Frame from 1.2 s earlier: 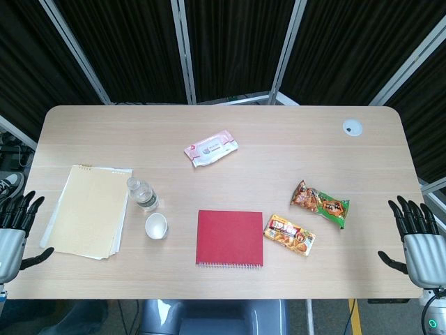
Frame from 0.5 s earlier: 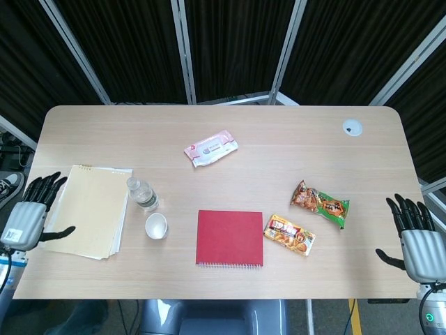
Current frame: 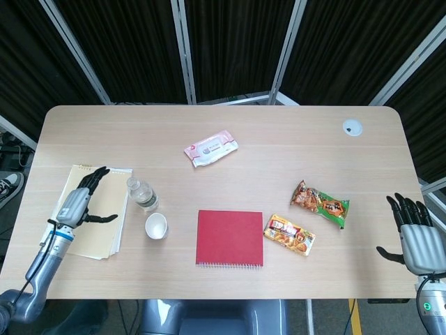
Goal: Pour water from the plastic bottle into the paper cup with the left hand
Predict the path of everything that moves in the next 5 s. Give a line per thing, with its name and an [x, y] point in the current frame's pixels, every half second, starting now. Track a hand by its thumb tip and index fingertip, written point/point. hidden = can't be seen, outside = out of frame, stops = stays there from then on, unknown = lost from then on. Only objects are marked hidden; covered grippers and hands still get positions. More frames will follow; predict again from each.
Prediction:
clear plastic water bottle: [143, 194] [143, 194] [143, 194] [144, 193] [147, 192] [140, 186] [117, 183] [110, 198] [118, 201] [118, 199] [117, 197]
left robot hand: [118, 216]/[109, 170] [138, 210]/[132, 166] [151, 207]/[147, 163] [157, 204]/[156, 167] [159, 202]/[162, 181] [154, 193]/[154, 183] [130, 194]/[131, 179] [114, 211]/[121, 191] [117, 213]/[129, 193] [117, 212]/[132, 192] [116, 210]/[134, 191]
right robot hand: [377, 247]/[387, 196] [379, 246]/[389, 195] [381, 244]/[392, 194] [383, 243]/[394, 193] [382, 243]/[394, 194] [382, 245]/[393, 195] [385, 245]/[397, 195] [388, 245]/[401, 195] [390, 245]/[405, 195] stops

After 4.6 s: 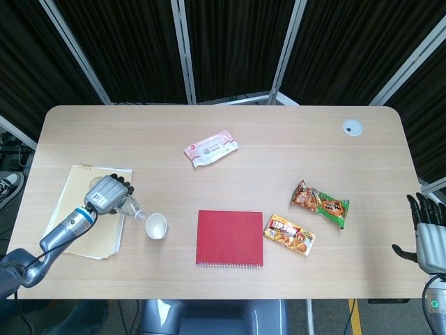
clear plastic water bottle: [118, 199] [117, 197] [117, 195] [116, 193] [117, 193] [119, 194] [129, 190] [134, 172] [141, 176] [148, 181] [152, 185]
left robot hand: [116, 211]/[132, 192] [116, 210]/[134, 191] [116, 209]/[136, 188] [117, 207]/[136, 186] [117, 208]/[135, 187] [119, 209]/[136, 188] [131, 202]/[141, 183] [148, 178]/[148, 168] [155, 180]/[155, 172] [162, 187]/[161, 173] [164, 194]/[161, 166]

